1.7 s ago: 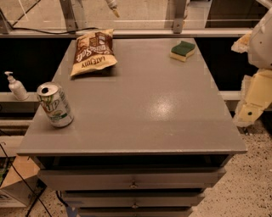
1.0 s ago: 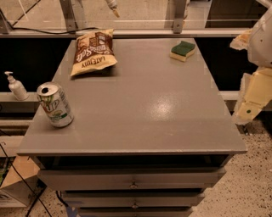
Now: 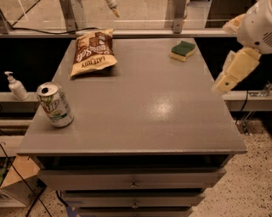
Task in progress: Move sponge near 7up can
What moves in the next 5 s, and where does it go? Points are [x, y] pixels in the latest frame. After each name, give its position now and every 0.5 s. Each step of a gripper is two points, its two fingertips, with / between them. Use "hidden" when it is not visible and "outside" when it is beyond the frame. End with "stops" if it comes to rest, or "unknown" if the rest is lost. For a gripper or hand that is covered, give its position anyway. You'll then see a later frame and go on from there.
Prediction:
robot gripper: [215, 91]/[223, 29] [211, 91]/[223, 31] [202, 82]/[218, 29] [193, 70]/[213, 27] [187, 63]/[211, 29] [187, 63]/[211, 30] [183, 61]/[210, 32] [180, 59]/[208, 33] [177, 59]/[205, 36] [175, 59]/[200, 38] [174, 58]/[193, 40]

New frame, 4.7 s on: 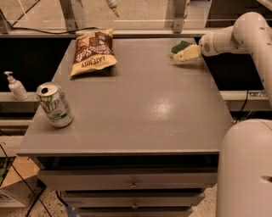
green and yellow sponge: [183, 51] [182, 50] [181, 49] [177, 45] [172, 42] [167, 41] [159, 44] [145, 61] [128, 81] [122, 84] [115, 89]
robot gripper: [175, 58]/[199, 39] [173, 57]/[190, 40] [172, 56]/[181, 42] [170, 54]/[173, 41] [165, 51]/[168, 38] [160, 51]/[162, 38] [154, 54]/[156, 39] [144, 73]/[140, 54] [131, 95]/[120, 72] [127, 99]/[115, 76] [120, 103]/[107, 80]

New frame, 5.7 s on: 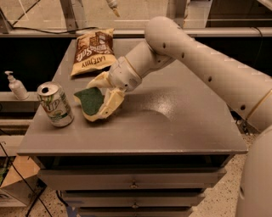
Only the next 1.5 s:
green and yellow sponge: [90, 103] [80, 109] [77, 110] [76, 110]
7up can: [55, 105] [53, 106] [50, 107] [49, 107]
robot gripper: [96, 117]/[81, 94] [87, 122]/[72, 99] [84, 124]/[69, 100] [84, 124]/[68, 100]

